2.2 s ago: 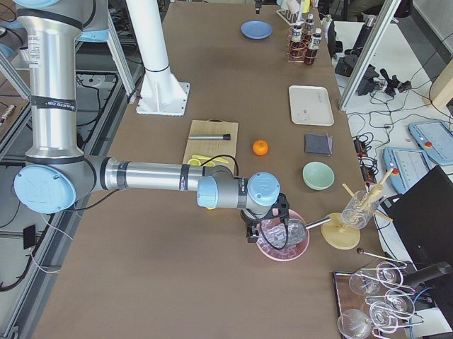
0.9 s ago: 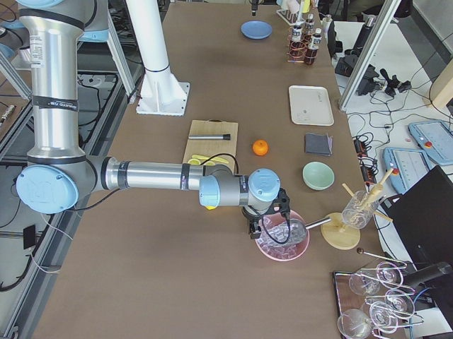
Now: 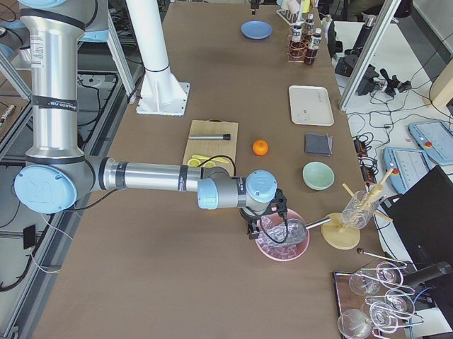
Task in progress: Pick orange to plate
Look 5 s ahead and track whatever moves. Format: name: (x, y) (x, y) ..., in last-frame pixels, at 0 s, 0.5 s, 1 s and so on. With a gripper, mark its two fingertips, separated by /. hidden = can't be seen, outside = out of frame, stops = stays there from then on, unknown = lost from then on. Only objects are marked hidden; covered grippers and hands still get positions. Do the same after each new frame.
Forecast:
blue plate: (256, 30) (256, 30) (256, 30) (256, 30) (256, 30) (256, 30) (260, 32) (264, 34) (265, 41) (258, 69) (252, 80)
left gripper: (253, 239)/(253, 231) (254, 234)/(253, 227) (255, 230)/(254, 222) (255, 229)/(254, 221) (255, 229)/(254, 221) (254, 228)/(253, 220) (261, 209)/(260, 201) (269, 187)/(268, 180) (275, 167)/(274, 160) (270, 156)/(269, 148) (267, 154)/(266, 146)
right gripper: (253, 15)/(253, 12) (254, 18)/(254, 16) (255, 22)/(255, 19) (256, 23)/(256, 20) (257, 23)/(257, 21) (257, 23)/(257, 21) (259, 25)/(259, 23) (262, 26)/(262, 24) (263, 32)/(263, 30) (252, 59)/(252, 57) (246, 69)/(246, 67)

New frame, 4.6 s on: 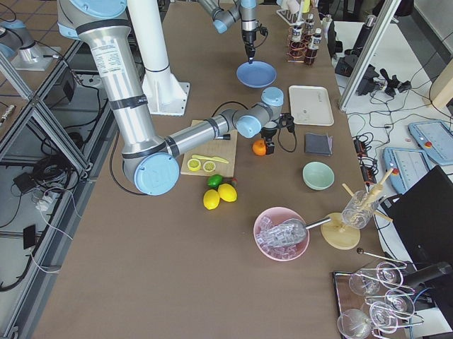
blue plate: (256, 74) (251, 82) (246, 89) (243, 94) stops
orange: (260, 148) (260, 148) (260, 148) (259, 141) (253, 121) (247, 101) (245, 93) stops
left gripper: (270, 154)/(268, 146) (267, 154)/(266, 146) (264, 154)/(263, 145) (260, 148)/(259, 139) (253, 127)/(253, 118) (246, 106)/(247, 98) (244, 98)/(245, 90) (245, 98)/(246, 90) (261, 119)/(261, 111) (273, 156)/(273, 149) (272, 211)/(271, 202)
right gripper: (251, 64)/(251, 61) (246, 70)/(246, 68) (241, 77)/(241, 75) (239, 78)/(239, 75) (246, 64)/(246, 61) (253, 51)/(253, 47) (257, 44)/(257, 41) (258, 43)/(258, 39) (262, 29)/(262, 26) (265, 18)/(265, 15) outside

